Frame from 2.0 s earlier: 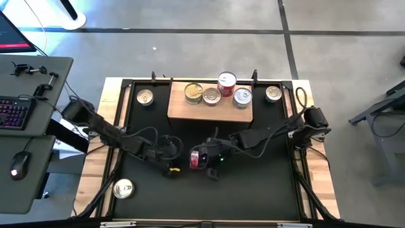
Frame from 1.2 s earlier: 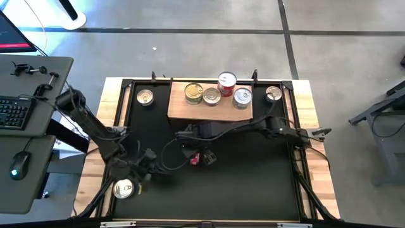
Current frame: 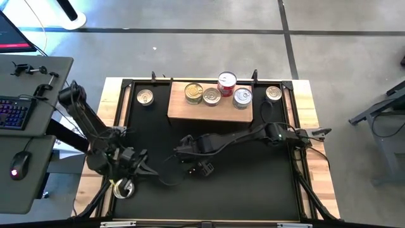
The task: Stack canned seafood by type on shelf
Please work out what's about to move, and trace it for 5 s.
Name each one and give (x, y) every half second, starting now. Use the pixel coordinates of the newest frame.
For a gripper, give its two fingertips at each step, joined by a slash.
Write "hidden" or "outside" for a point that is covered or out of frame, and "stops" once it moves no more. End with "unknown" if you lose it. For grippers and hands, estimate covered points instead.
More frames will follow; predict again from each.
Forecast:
red can with silver lid: hidden (194, 115) (216, 93) (226, 84) hidden hidden hidden hidden hidden hidden (228, 77)
left gripper: (158, 175)/(158, 174) (156, 160)/(156, 158) (168, 163)/(168, 161) (173, 169)/(173, 167) (173, 169)/(173, 167) (173, 170)/(173, 168) (173, 170)/(173, 168) (173, 170)/(173, 168) (173, 170)/(173, 168) (173, 170)/(173, 168) (178, 166)/(179, 164)
right gripper: (189, 167)/(186, 151) (193, 124)/(194, 108) (214, 101)/(217, 86) (224, 91)/(228, 75) (225, 89)/(228, 73) (226, 88)/(228, 71) (226, 87)/(228, 70) (226, 88)/(228, 70) (226, 91)/(228, 68) (226, 92)/(228, 68) (221, 106)/(222, 83)

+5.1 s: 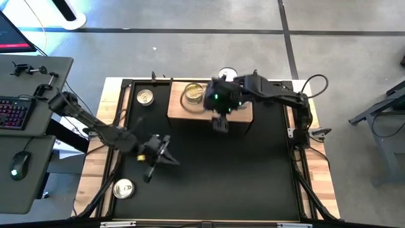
pink can with pull-tab lid: (123, 188) (124, 188) (125, 188) hidden (171, 181) (199, 180) (198, 179) (198, 179) (197, 179) (196, 179) (192, 181)
left gripper: (179, 165)/(180, 163) (138, 180)/(150, 160) (120, 195)/(134, 179) (132, 193)/(145, 179) (165, 188)/(177, 173) (191, 186)/(200, 170) (179, 179)/(184, 162) (187, 184)/(194, 168) stops
right gripper: (220, 109)/(221, 86) (218, 140)/(220, 114) (221, 167)/(226, 139) (223, 172)/(228, 145) (220, 168)/(228, 140) (223, 162)/(231, 136) (222, 172)/(234, 145) (218, 178)/(231, 150) (210, 182)/(221, 159) (199, 187)/(206, 170) (191, 188)/(198, 174)

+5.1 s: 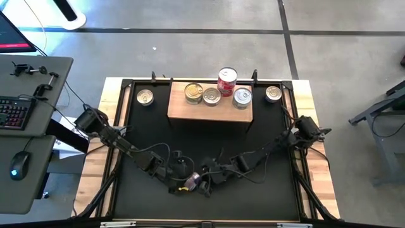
left gripper: (187, 185)/(195, 170) (167, 181)/(176, 164) (159, 184)/(168, 167) (158, 175)/(164, 162) (157, 157)/(160, 149) (155, 138)/(155, 136) stops
right gripper: (189, 188)/(197, 175) (191, 190)/(194, 176) (193, 189)/(190, 175) (192, 184)/(187, 169) (189, 176)/(185, 161) (187, 168)/(183, 153) (195, 122)/(196, 107) (211, 99)/(213, 84) stops

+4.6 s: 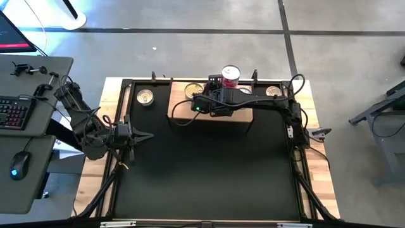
small can with pale gold lid: (273, 94) (273, 94) (273, 94) (273, 94) (273, 94) (273, 94) (273, 94) (273, 94) hidden (276, 101) (277, 107)
left gripper: (154, 136)/(154, 134) (154, 136)/(154, 134) (154, 136)/(154, 134) (154, 136)/(154, 134) (162, 134)/(162, 132) (177, 127)/(177, 125) (194, 118)/(194, 117) (182, 115)/(182, 113) (170, 109)/(170, 107) (168, 104)/(168, 102) (167, 103)/(167, 101)
right gripper: (211, 100)/(213, 83) (211, 101)/(213, 82) (211, 104)/(214, 82) (220, 108)/(224, 83) (228, 107)/(234, 82) (245, 104)/(250, 80) (263, 100)/(268, 77) (265, 97)/(275, 80) (265, 100)/(276, 87) (267, 105)/(279, 93) (269, 112)/(281, 100)

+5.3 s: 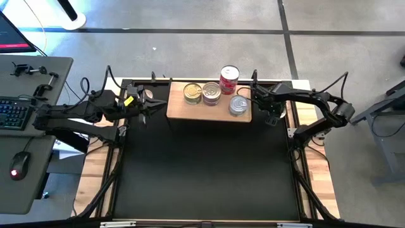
small can with pale gold lid: (278, 111) (278, 114) (275, 120) (272, 124) hidden hidden hidden hidden hidden hidden (240, 155)
right gripper: (270, 117)/(282, 104) (271, 119)/(283, 107) (267, 124)/(280, 113) (265, 129)/(277, 117) (265, 130)/(276, 117) (265, 131)/(274, 117) (265, 133)/(272, 118) (260, 136)/(266, 120) (247, 131)/(253, 112) (235, 126)/(241, 103) (226, 122)/(231, 97)

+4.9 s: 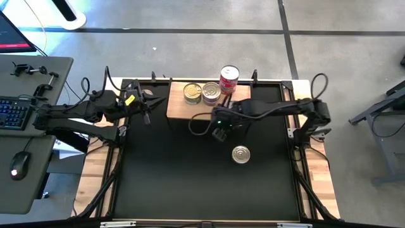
blue-silver can: hidden (233, 111) hidden hidden hidden (240, 99) stops
left gripper: (166, 99)/(165, 97) (166, 99)/(165, 97) (166, 98)/(165, 96) (166, 98)/(165, 96) (166, 98)/(165, 96) (166, 99)/(166, 97) (166, 99)/(166, 97) (166, 99)/(166, 97) (167, 99)/(166, 97) (167, 101)/(167, 99) (183, 129)/(184, 127)
right gripper: (225, 122)/(231, 96) (227, 122)/(230, 100) (231, 115)/(234, 95) (229, 109)/(236, 91) (216, 106)/(225, 82) (210, 103)/(221, 79) (209, 98)/(220, 75) (205, 101)/(216, 79) (200, 104)/(209, 82) (205, 114)/(209, 90) (229, 152)/(232, 125)

